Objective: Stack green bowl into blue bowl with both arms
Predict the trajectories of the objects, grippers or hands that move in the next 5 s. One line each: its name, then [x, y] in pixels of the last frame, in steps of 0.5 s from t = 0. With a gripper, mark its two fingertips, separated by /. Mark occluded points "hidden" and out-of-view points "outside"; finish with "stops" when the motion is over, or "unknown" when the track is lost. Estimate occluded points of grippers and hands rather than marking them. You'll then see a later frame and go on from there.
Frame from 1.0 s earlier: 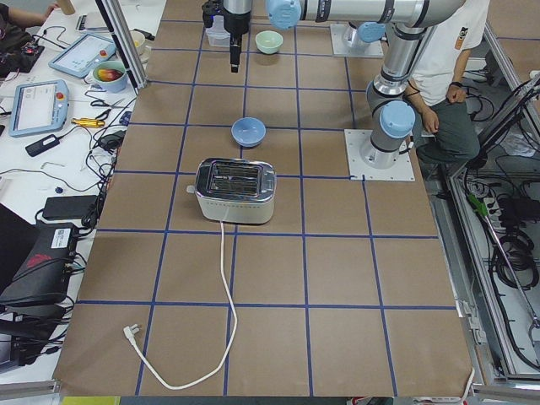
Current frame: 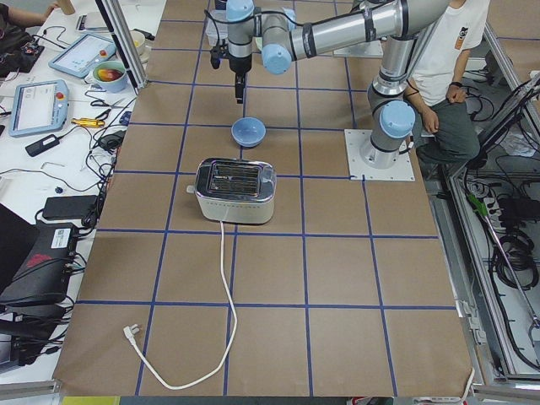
blue bowl: [248, 132] [248, 132] [248, 132] [245, 111] [246, 96] [249, 87] [251, 82] stops
green bowl: hidden hidden [268, 42] [268, 42] hidden hidden hidden hidden [245, 54] [247, 70] [249, 73]
left gripper: [240, 103]/[240, 96] [243, 114]/[243, 108] [247, 125]/[247, 120] [245, 103]/[245, 99] [245, 87]/[245, 83] [248, 77]/[248, 73] [245, 73]/[245, 68] [234, 76]/[235, 71] [233, 74]/[234, 68] [240, 67]/[240, 61] [240, 67]/[240, 62]
right gripper: outside outside [263, 22]/[262, 18] [264, 31]/[264, 27] [264, 33]/[263, 29] [261, 29]/[260, 25] [256, 29]/[256, 25] [249, 34]/[249, 31] [247, 47]/[247, 43] [249, 62]/[249, 57] [246, 56]/[246, 52]

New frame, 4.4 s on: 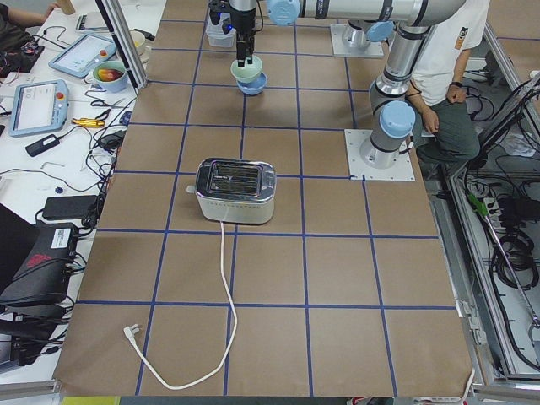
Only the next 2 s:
right gripper: [250, 63]/[250, 59] [247, 58]/[247, 53] [245, 52]/[245, 47] stops

